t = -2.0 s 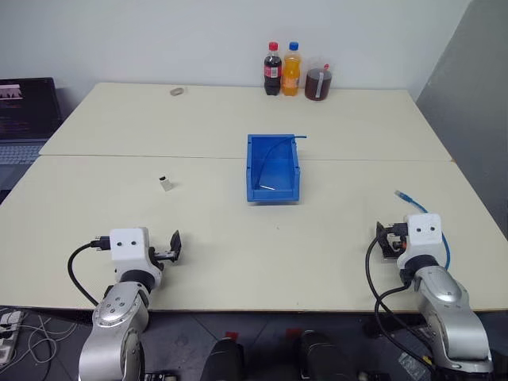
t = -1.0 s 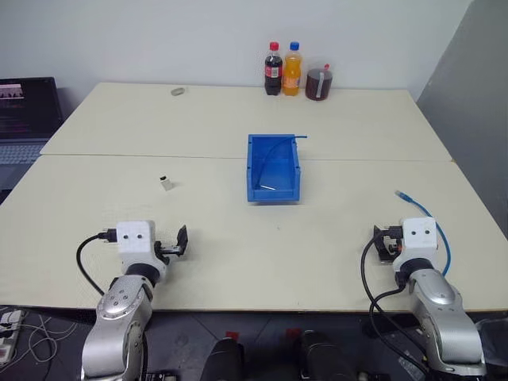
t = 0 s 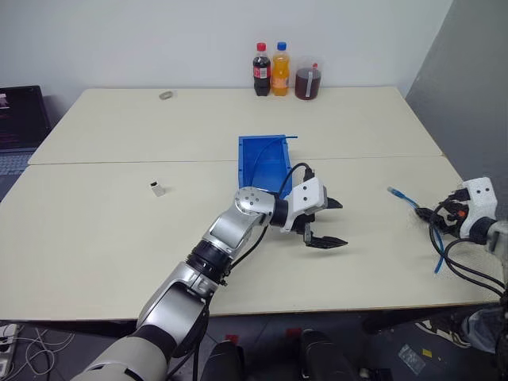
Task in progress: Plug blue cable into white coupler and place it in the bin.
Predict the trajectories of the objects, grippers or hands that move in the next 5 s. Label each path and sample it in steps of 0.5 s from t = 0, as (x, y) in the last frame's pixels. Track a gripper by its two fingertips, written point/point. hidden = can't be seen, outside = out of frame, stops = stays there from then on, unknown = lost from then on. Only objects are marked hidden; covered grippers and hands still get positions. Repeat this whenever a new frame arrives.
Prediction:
blue network cable: (431, 224) (430, 224) (429, 223) (381, 226) (299, 245) (286, 247) (285, 247) (283, 247) (282, 249) (293, 177) (337, 169)
left gripper: (343, 206)/(348, 243) (336, 206)/(343, 242) (330, 202)/(339, 237) (272, 175)/(290, 207) (196, 254)/(221, 279) (189, 246)/(215, 270) (204, 229)/(220, 255) (233, 234)/(233, 260) (225, 243)/(225, 250) (248, 206)/(250, 210) (276, 213)/(279, 216)
right gripper: (414, 210)/(421, 208) (409, 210)/(413, 208) (409, 209)/(412, 206) (357, 212)/(359, 209) (268, 233)/(270, 230) (261, 246)/(266, 230) (281, 246)/(291, 224) (300, 252)/(313, 229) (298, 250)/(311, 226) (283, 228)/(297, 208) (273, 205)/(279, 198)

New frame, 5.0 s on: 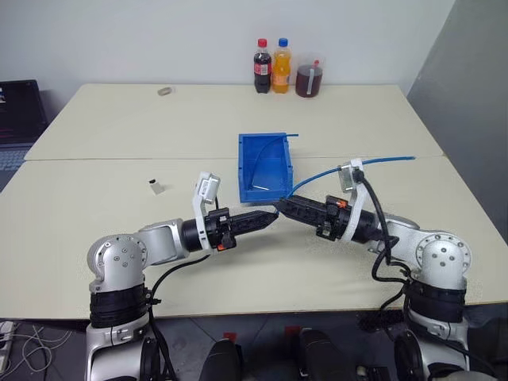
blue network cable: (337, 169) (337, 167) (339, 164) (338, 156) (341, 152) (341, 154) (348, 152) (353, 150) (353, 151) (347, 152) (320, 160)
white coupler: (156, 187) (156, 187) (156, 187) (154, 187) (156, 186) (162, 183) hidden hidden hidden hidden (264, 233)
left gripper: (276, 213)/(279, 216) (275, 213)/(277, 217) (279, 214)/(281, 217) (269, 217)/(273, 222) (229, 215)/(242, 219) (156, 201)/(188, 201) (147, 192)/(181, 185) (152, 187)/(181, 178) (159, 187)/(171, 184) (172, 193)/(183, 193) (249, 224)/(255, 233)
right gripper: (273, 205)/(279, 198) (267, 209)/(271, 206) (272, 207)/(275, 205) (271, 205)/(274, 203) (275, 203)/(278, 200) (280, 204)/(283, 201) (288, 202)/(291, 198) (293, 199)/(296, 196) (294, 200)/(297, 197) (290, 200)/(293, 196) (270, 206)/(272, 201)

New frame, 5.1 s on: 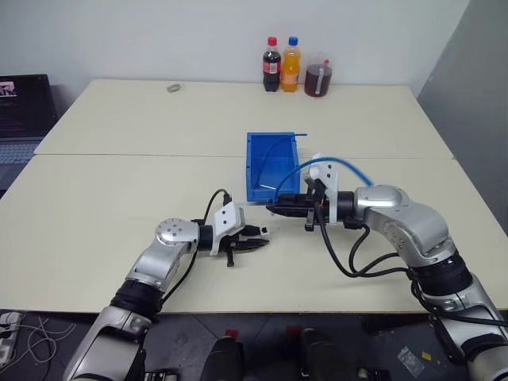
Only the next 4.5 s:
blue network cable: (314, 162) (310, 183) (306, 192) (304, 203) (303, 215) (300, 213) (297, 217) (295, 221) (293, 165) (291, 109)
white coupler: (264, 233) (267, 237) (267, 240) (267, 242) (265, 244) (263, 245) (261, 245) (259, 245) (259, 206) (260, 167)
left gripper: (264, 230)/(269, 241) (266, 234)/(271, 245) (266, 236)/(271, 248) (266, 237)/(271, 249) (265, 238)/(270, 250) (262, 239)/(268, 250) (260, 239)/(266, 250) (258, 240)/(264, 251) (239, 208)/(257, 225) (221, 176)/(251, 198)
right gripper: (266, 207)/(268, 202) (265, 220)/(267, 214) (262, 227)/(265, 221) (260, 233)/(262, 227) (260, 237)/(261, 231) (258, 236)/(258, 230) (257, 238)/(256, 231) (255, 240)/(253, 233) (257, 197)/(257, 191) (259, 154)/(261, 150)

